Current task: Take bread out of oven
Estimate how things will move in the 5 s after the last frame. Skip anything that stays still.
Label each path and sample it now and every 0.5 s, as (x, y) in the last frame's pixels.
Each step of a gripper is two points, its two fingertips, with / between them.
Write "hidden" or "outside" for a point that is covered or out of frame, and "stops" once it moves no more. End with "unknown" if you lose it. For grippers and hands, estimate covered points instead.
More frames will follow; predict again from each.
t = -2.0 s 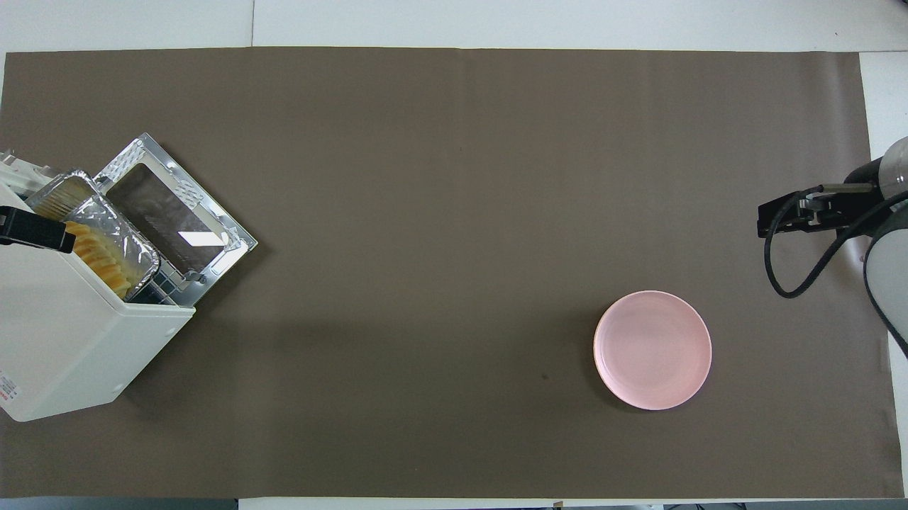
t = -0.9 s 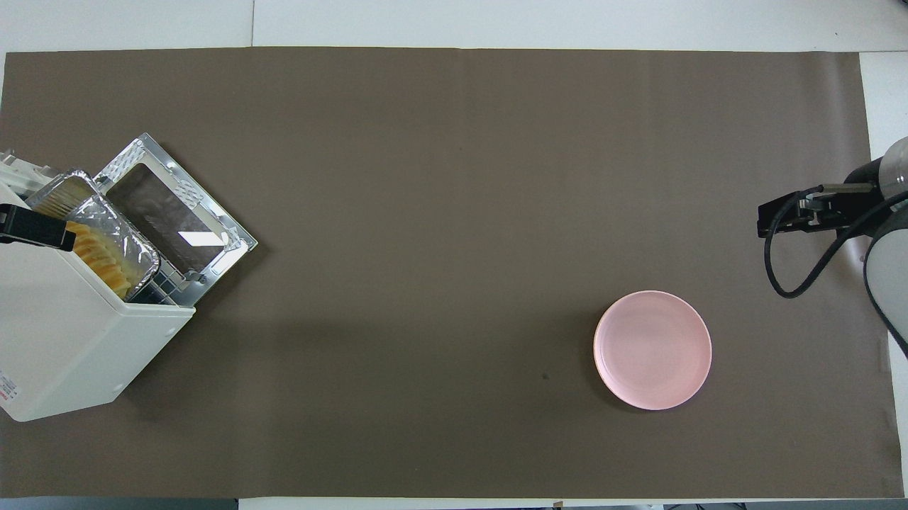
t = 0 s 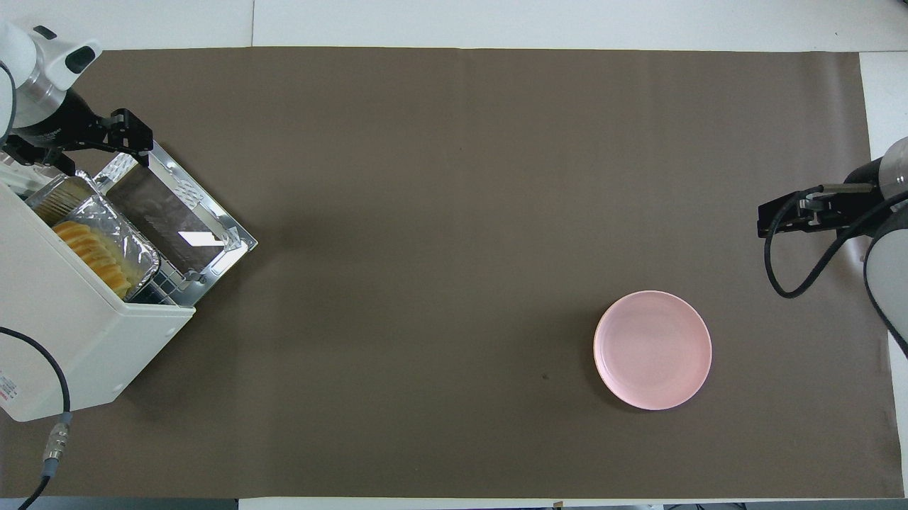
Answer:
aluminium foil tray: (94, 238) (94, 238) (94, 238) (94, 238) (94, 238) (96, 236) (98, 234) (133, 201) (260, 187) (370, 226) (439, 246)
ridged golden bread roll: (91, 256) (91, 256) (91, 256) (91, 256) (91, 256) (92, 255) (95, 249) (130, 208) (256, 196) (360, 238) (425, 262)
robot's left gripper: (136, 156)/(65, 164) (144, 169)/(80, 186) (152, 186)/(93, 210) (162, 189)/(108, 215) (147, 197)/(107, 216) (143, 200)/(114, 214) (125, 205)/(124, 205) (157, 153)/(155, 154) (296, 148)/(295, 149) (420, 200)/(419, 200) (474, 220)/(473, 220)

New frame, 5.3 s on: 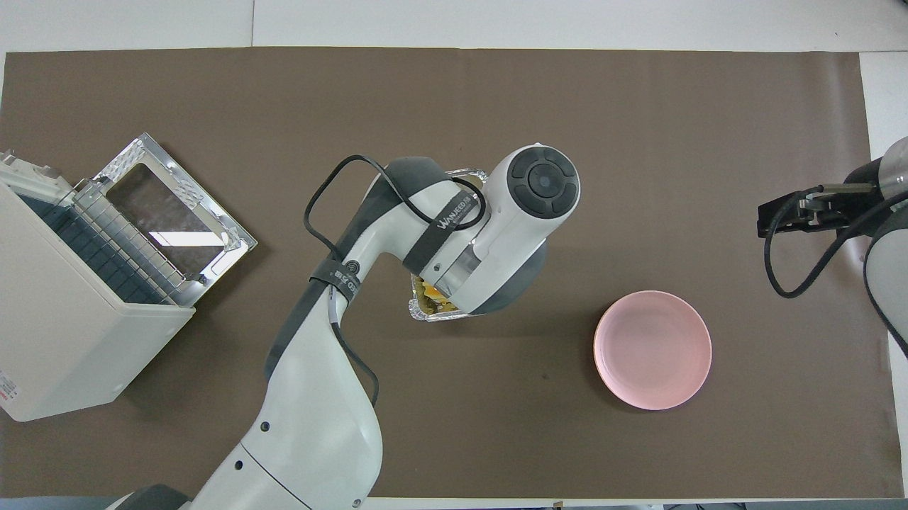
aluminium foil tray: (453, 246) (484, 277) (491, 278) stops
ridged golden bread roll: (437, 265) (468, 289) (476, 288) stops
robot's left gripper: (487, 228)/(486, 228) (517, 262)/(516, 262) (524, 261)/(523, 261) (538, 249)/(502, 251) (504, 183)/(448, 195) (304, 128)/(236, 134) (194, 190)/(123, 189) (137, 220)/(64, 222) (129, 227)/(56, 228) (134, 233)/(60, 230) (137, 233)/(64, 229)
robot's right gripper: (837, 231)/(763, 229) (837, 231)/(763, 229) (837, 231)/(763, 229) (837, 231)/(763, 229) (837, 231)/(763, 229) (837, 231)/(763, 229) (842, 231)/(768, 229) (740, 226)/(676, 237) (617, 239)/(564, 250) (567, 262)/(517, 270) (540, 279)/(510, 281)

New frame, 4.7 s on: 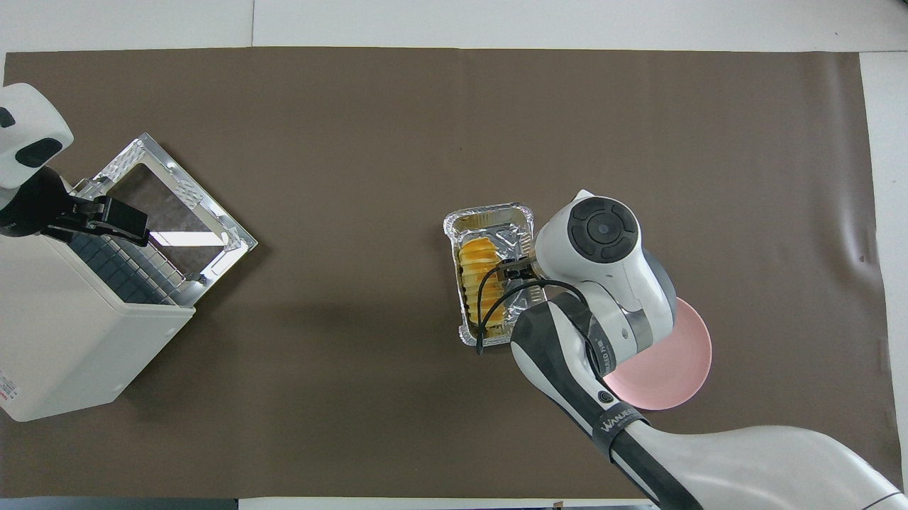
aluminium foil tray: (497, 275) (494, 274) (517, 250) (633, 212) (659, 211) (635, 212) stops
ridged golden bread roll: (482, 282) (480, 281) (504, 258) (617, 220) (641, 221) (618, 222) stops
robot's left gripper: (135, 233)/(62, 230) (137, 233)/(63, 229) (134, 223)/(60, 219) (138, 205)/(63, 201) (136, 205)/(62, 201) stops
robot's right gripper: (561, 266)/(513, 273) (529, 284)/(514, 284) (550, 257)/(549, 257) (665, 217)/(664, 217) (686, 221)/(685, 221) (659, 222)/(659, 222) (684, 211)/(650, 213) (667, 197)/(617, 198) (650, 213)/(602, 213) (643, 221)/(602, 221) (634, 223)/(608, 223)

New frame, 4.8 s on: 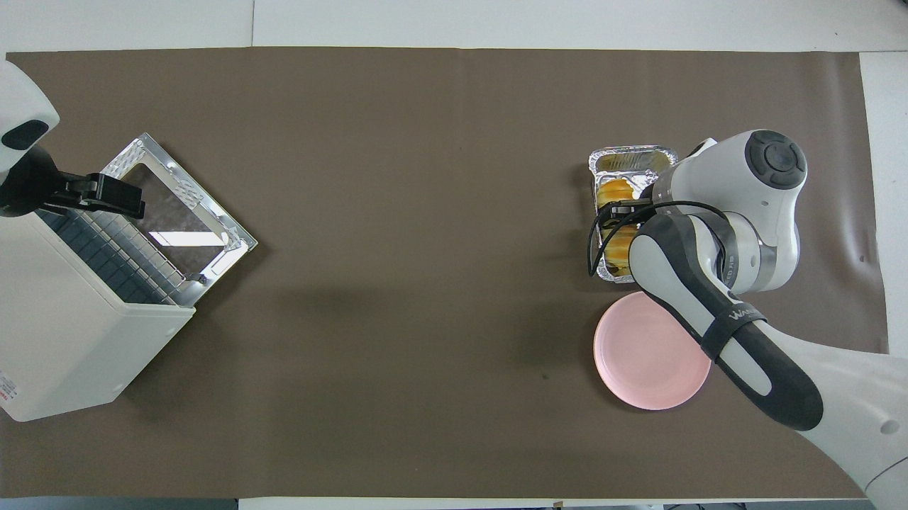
ridged golden bread roll: (619, 224) (624, 221) (668, 226) (690, 309) (667, 327) (647, 337) (640, 330) stops
robot's right gripper: (639, 222)/(605, 223) (627, 219)/(620, 219) (669, 223)/(663, 223) (692, 308)/(686, 308) (671, 345)/(666, 345) (646, 338)/(641, 338) (685, 309)/(643, 313) (801, 273)/(734, 271) (903, 255)/(823, 249) outside/(839, 230) outside/(849, 229)

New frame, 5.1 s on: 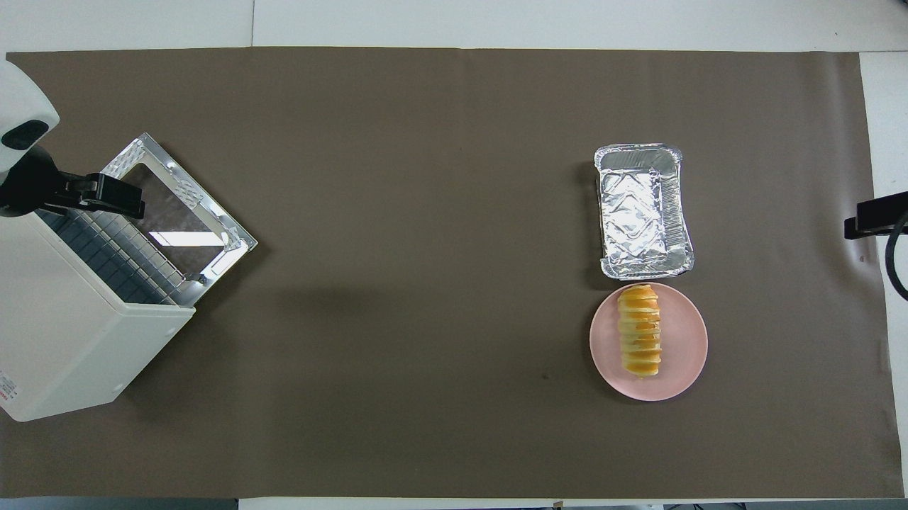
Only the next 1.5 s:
robot's right gripper: outside/(853, 230) outside/(865, 230) stops

